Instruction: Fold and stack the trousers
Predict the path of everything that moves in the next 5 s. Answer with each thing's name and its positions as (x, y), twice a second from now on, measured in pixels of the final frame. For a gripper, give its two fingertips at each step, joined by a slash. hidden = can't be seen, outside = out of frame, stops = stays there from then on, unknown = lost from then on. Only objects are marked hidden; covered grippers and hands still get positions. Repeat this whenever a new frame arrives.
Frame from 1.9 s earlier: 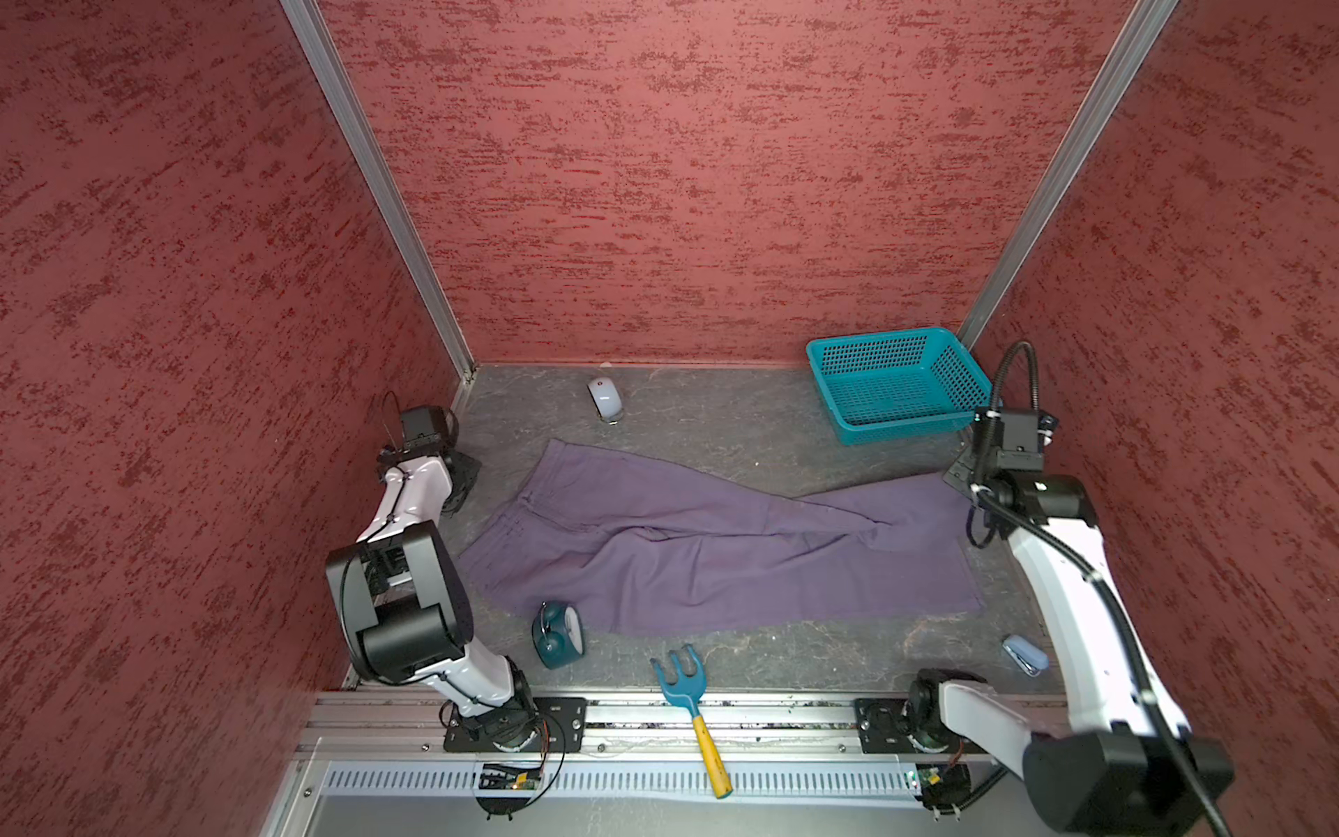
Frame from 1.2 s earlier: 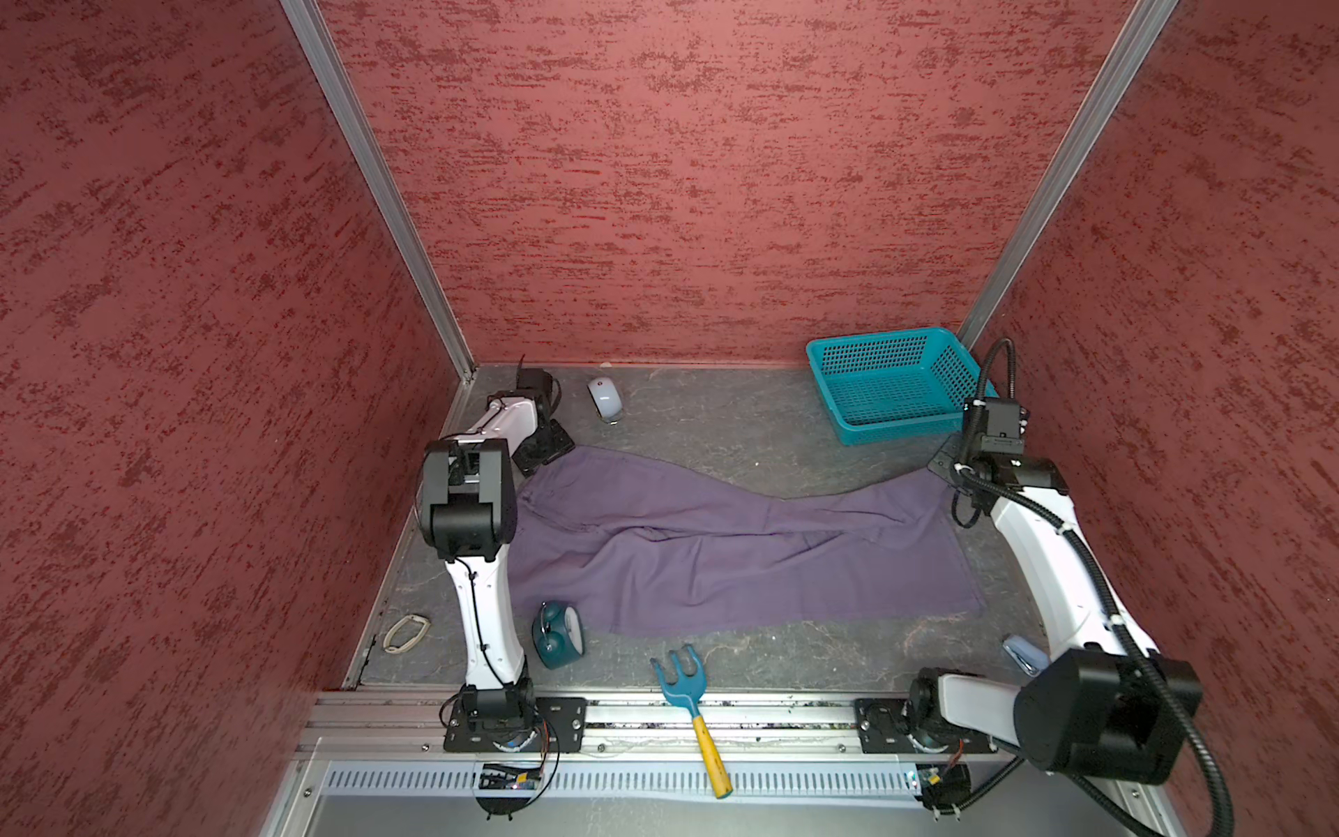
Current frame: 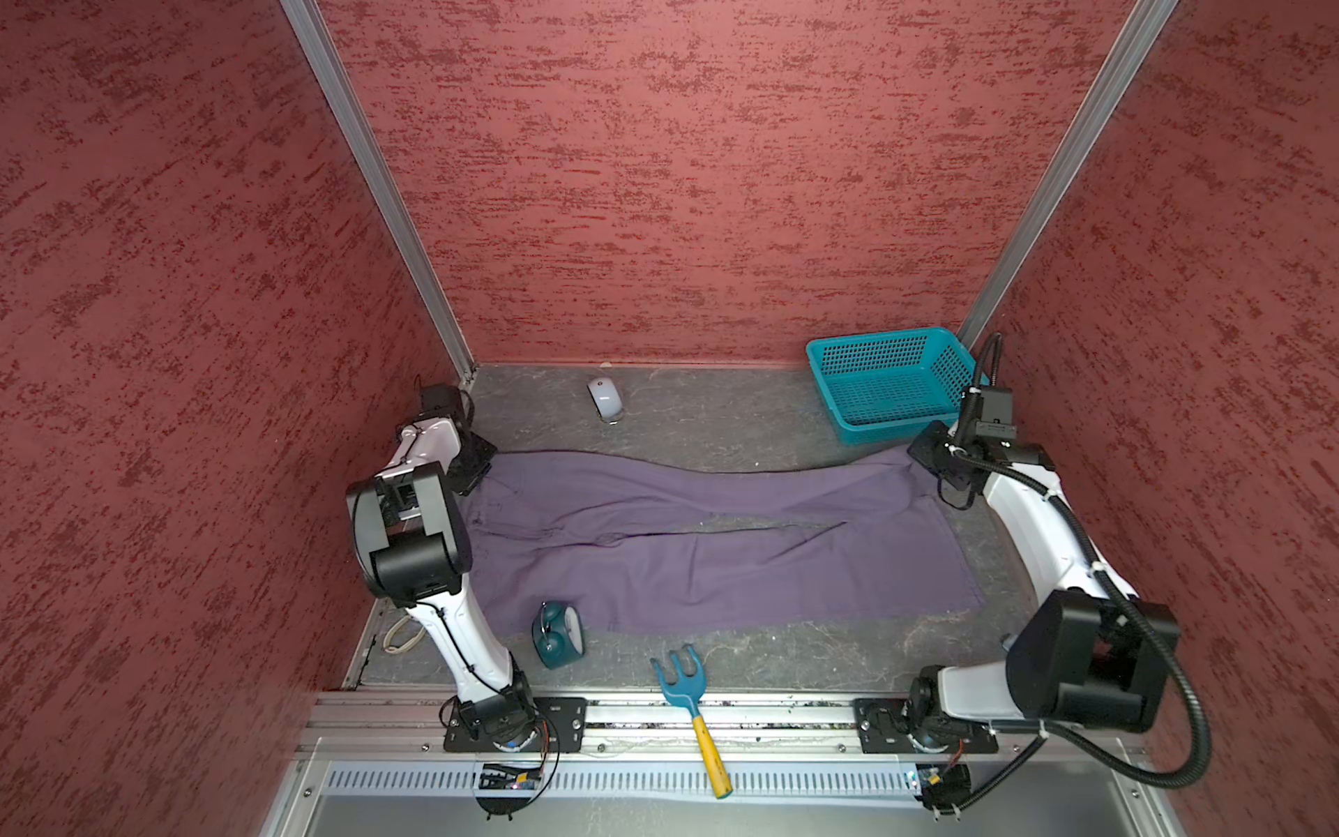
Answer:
robot's left gripper: (478, 478)/(479, 476) (481, 464)/(482, 463) (484, 462)/(498, 439) (520, 458)/(532, 443) (519, 466)/(525, 458) (496, 469)/(502, 461) (494, 494)/(511, 473) (498, 491)/(515, 468) (522, 487)/(549, 462) (514, 470)/(523, 462) (489, 472)/(489, 472)
robot's right gripper: (924, 452)/(925, 452) (903, 437)/(929, 455) (933, 472)/(942, 478) (902, 504)/(926, 519) (920, 515)/(920, 516) (939, 521)/(965, 542) (941, 525)/(942, 526) (948, 536)/(980, 566) (937, 543)/(965, 570) stops

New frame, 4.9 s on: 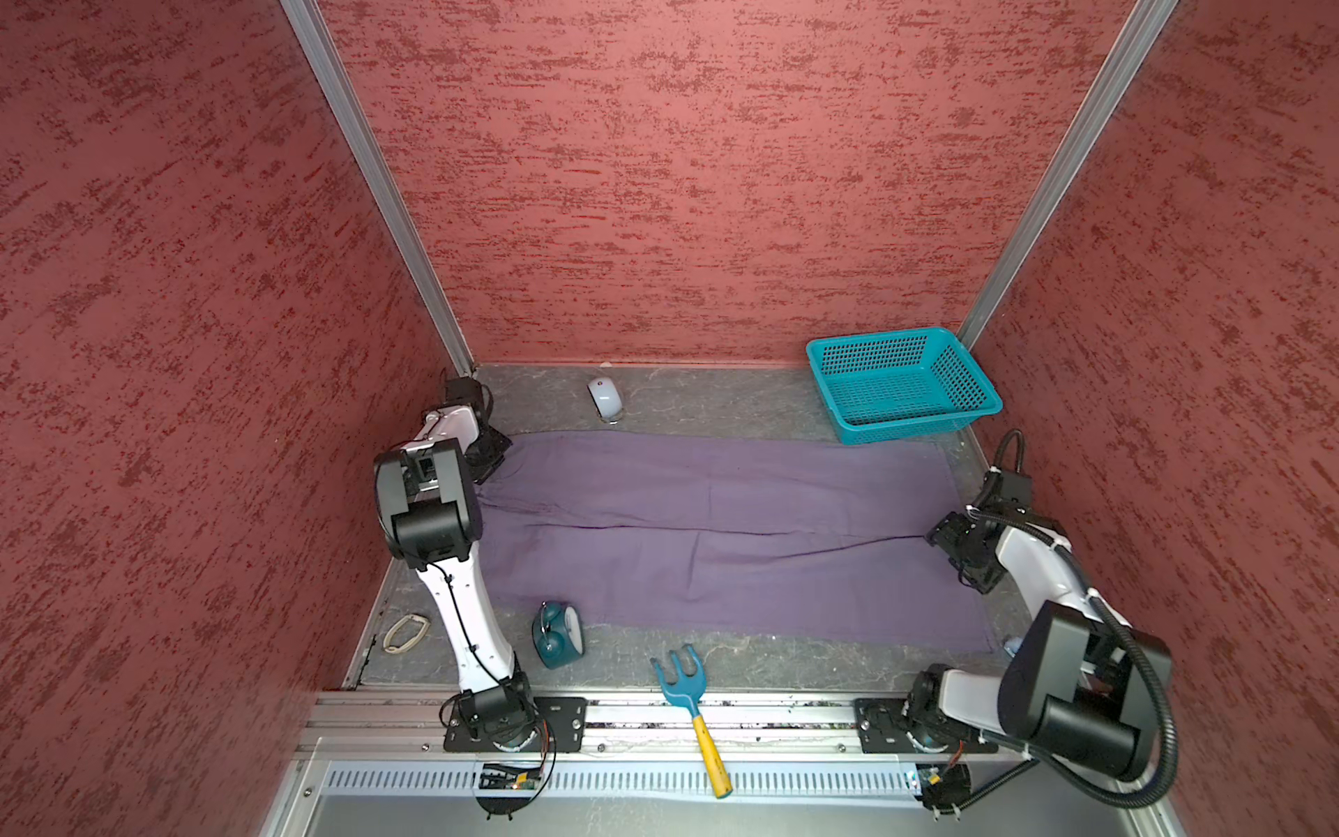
purple trousers: (722, 536) (722, 536) (722, 536) (722, 536) (722, 536) (722, 536) (720, 535) (713, 531) (711, 529) (711, 525) (708, 501)
robot's left gripper: (491, 470)/(491, 470) (478, 473)/(492, 455) (483, 460)/(501, 434) (490, 490)/(510, 463) (489, 516)/(511, 485) (480, 522)/(500, 486) (482, 525)/(501, 490) (457, 559)/(485, 510) (457, 610)/(490, 563) (477, 594)/(487, 581) (451, 543)/(452, 541)
robot's right gripper: (935, 543)/(968, 574) (940, 570)/(953, 582) (960, 554)/(972, 566) (963, 541)/(993, 574) (959, 556)/(985, 607) (943, 593)/(963, 639) (953, 612)/(953, 612) (948, 582)/(949, 583) (949, 570)/(950, 571) (947, 569)/(947, 570) (976, 526)/(976, 527)

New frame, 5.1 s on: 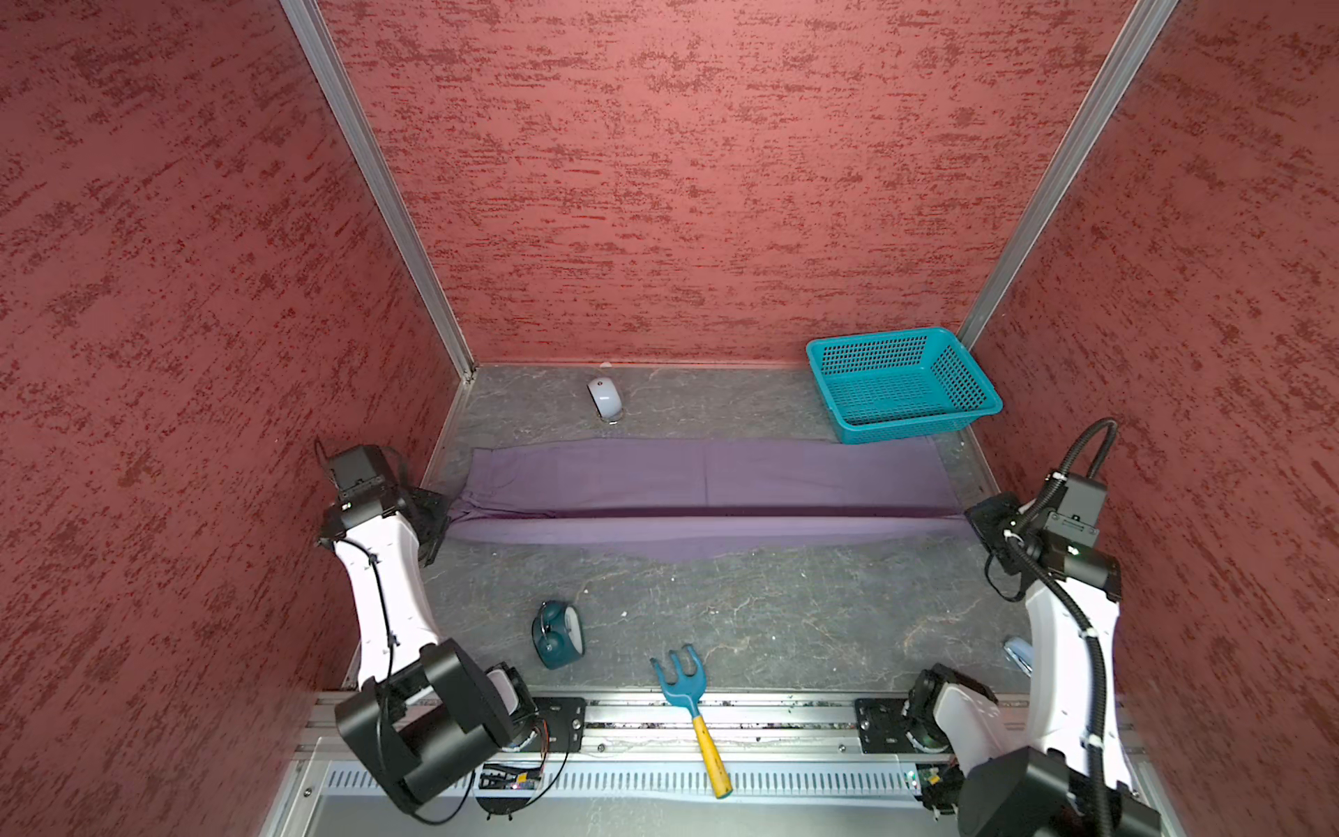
robot's left gripper: (439, 529)/(440, 527) (424, 500)/(425, 498) (446, 494)/(447, 492) (449, 495)/(450, 493) (457, 490)/(458, 488) (468, 483)/(469, 481) (470, 486)/(471, 485) (470, 485)/(471, 483) (458, 481)/(459, 479) (436, 515)/(437, 513) (436, 526)/(437, 524)
robot's right gripper: (982, 517)/(983, 518) (990, 502)/(991, 503) (982, 501)/(982, 502) (978, 495)/(979, 496) (951, 486)/(952, 486) (938, 461)/(939, 462) (928, 448)/(929, 448) (924, 435)/(925, 436) (968, 428)/(969, 429) (994, 467)/(995, 468) (988, 482)/(988, 483)

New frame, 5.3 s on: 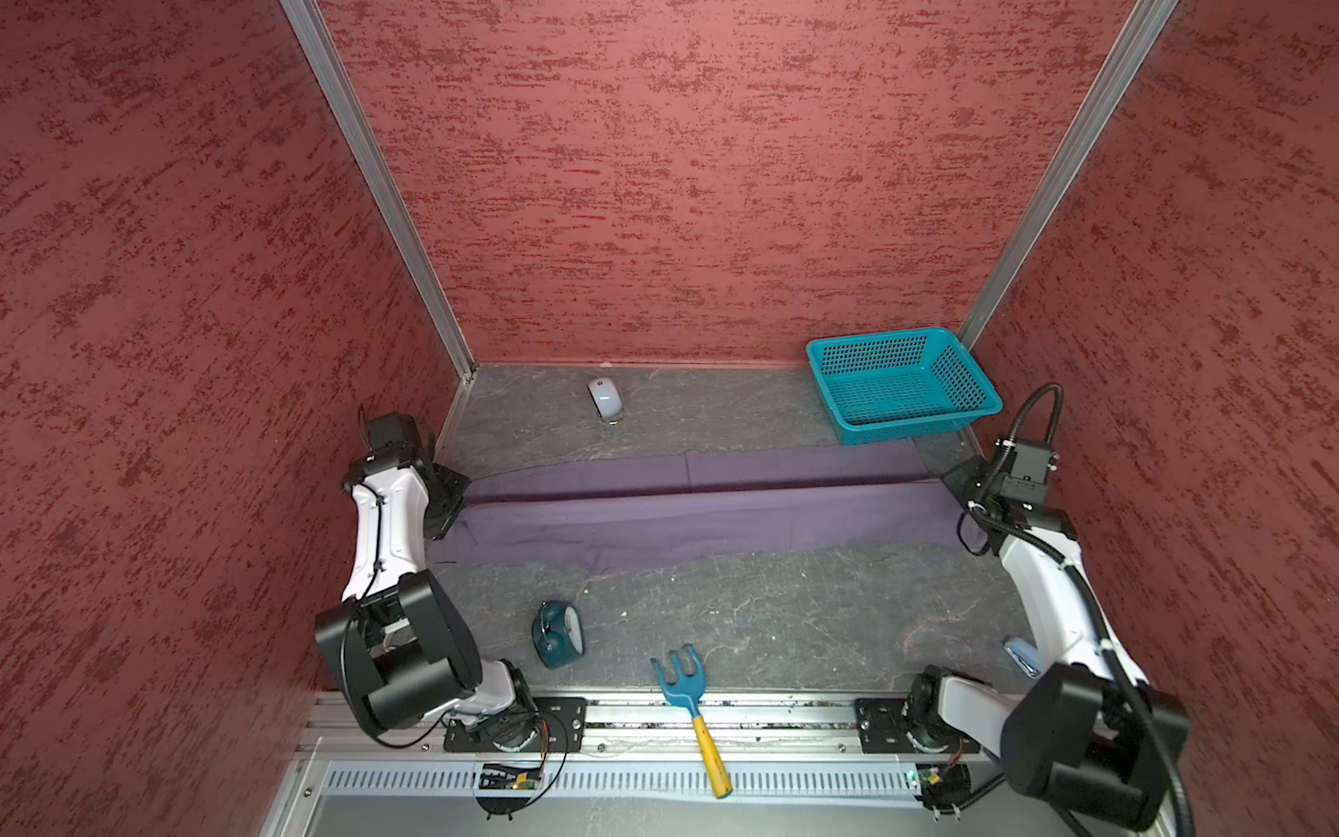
robot's left gripper: (453, 514)/(454, 512) (471, 488)/(472, 487) (476, 488)/(477, 487) (449, 497)/(471, 467) (454, 487)/(473, 461) (501, 550)/(513, 536) stops
robot's right gripper: (966, 480)/(967, 481) (937, 458)/(938, 459) (927, 439)/(927, 440) (926, 431)/(945, 452) (941, 435)/(955, 449) (933, 509)/(942, 516) (920, 507)/(934, 520) (932, 515)/(933, 515) (937, 518)/(937, 518) (926, 527)/(938, 535) (935, 530)/(935, 530)

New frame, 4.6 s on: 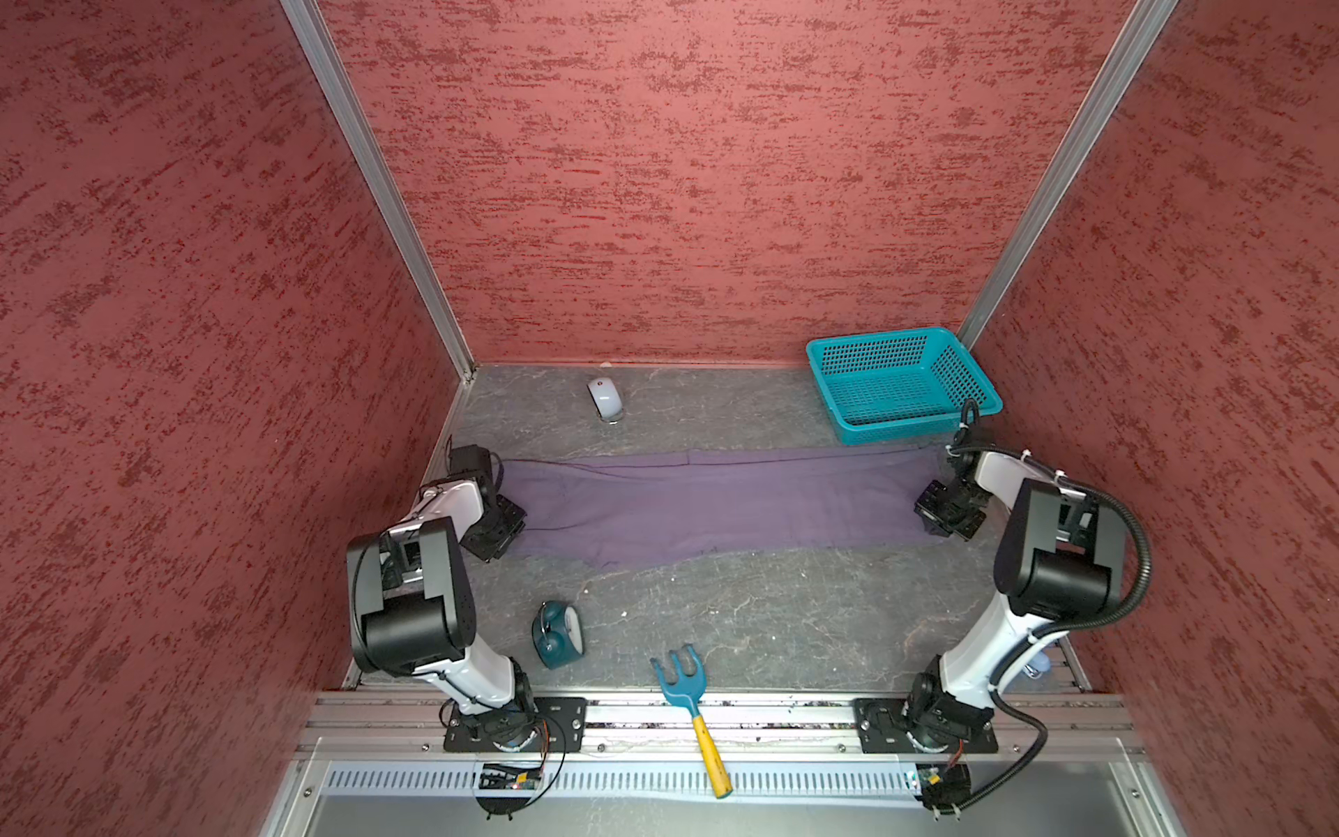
robot's left gripper: (505, 549)/(515, 537) (505, 548)/(515, 536) (505, 548)/(515, 536) (505, 548)/(515, 536) (505, 548)/(515, 535) (505, 548)/(515, 535) (506, 548)/(515, 535) (505, 548)/(515, 535) (507, 544)/(513, 536) (496, 545)/(504, 533) (571, 496)/(575, 493)
robot's right gripper: (930, 530)/(933, 532) (939, 527)/(940, 527) (931, 518)/(956, 534) (931, 525)/(932, 526) (937, 525)/(937, 526) (942, 520)/(943, 521) (929, 523)/(942, 531) (937, 522)/(938, 523) (951, 528)/(952, 529) (939, 509)/(942, 511) (899, 483)/(900, 483)

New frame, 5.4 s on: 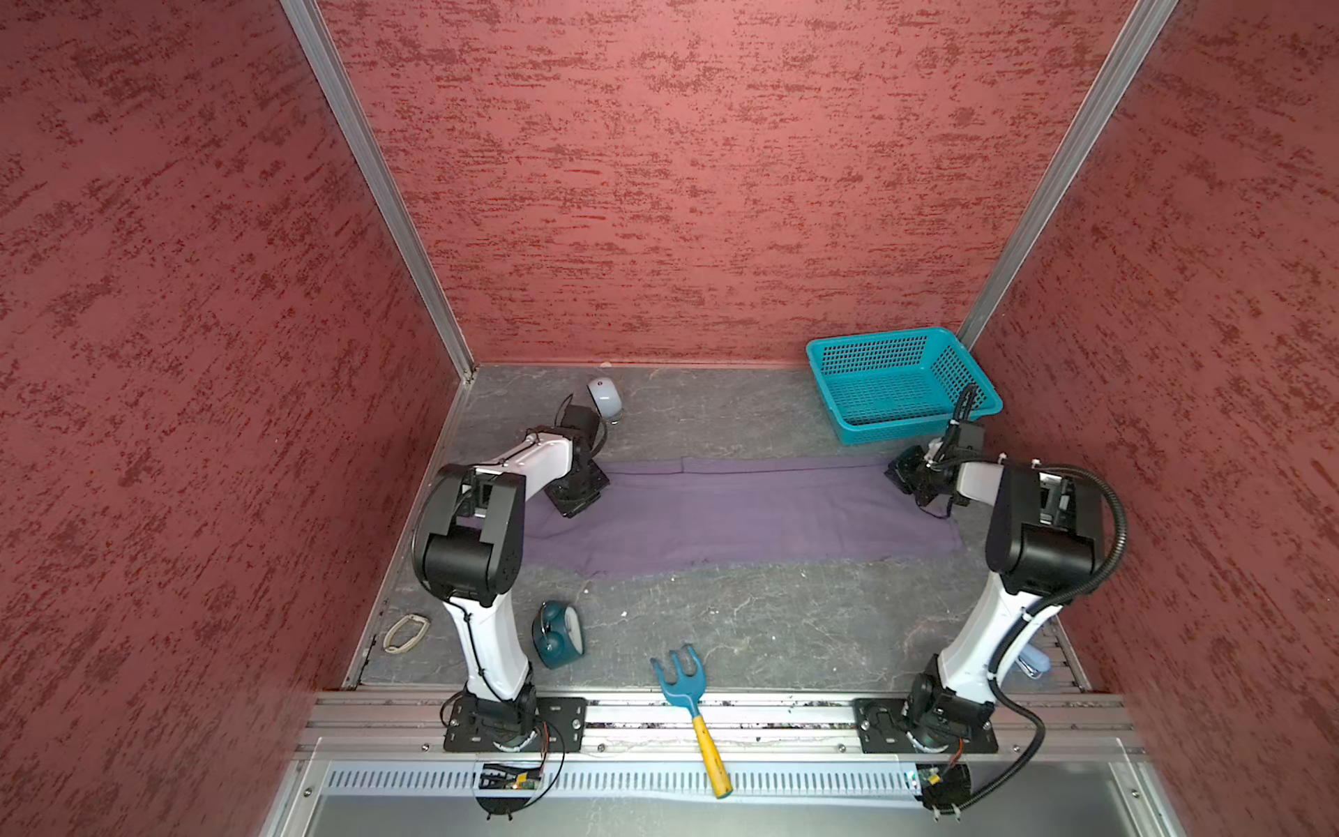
purple trousers: (697, 513) (695, 511) (693, 508) (688, 508) (685, 508) (681, 507) (665, 505) (638, 509) (629, 512) stops
robot's left gripper: (584, 506)/(587, 504) (590, 462)/(594, 460) (580, 460)/(585, 456) (696, 465)/(708, 461) (779, 485)/(789, 484) (763, 526)/(770, 525) (752, 523)/(755, 522) (618, 437)/(624, 433) (554, 484)/(560, 478) (570, 495)/(591, 474) (665, 467)/(702, 464)
robot's right gripper: (888, 472)/(888, 473) (887, 441)/(889, 444) (884, 485)/(893, 496) (924, 512)/(952, 538) (922, 530)/(941, 548) (928, 529)/(929, 530) (910, 433)/(911, 434) (782, 436)/(783, 436) (700, 479)/(701, 479) (682, 526)/(699, 518) (776, 466)/(802, 465)

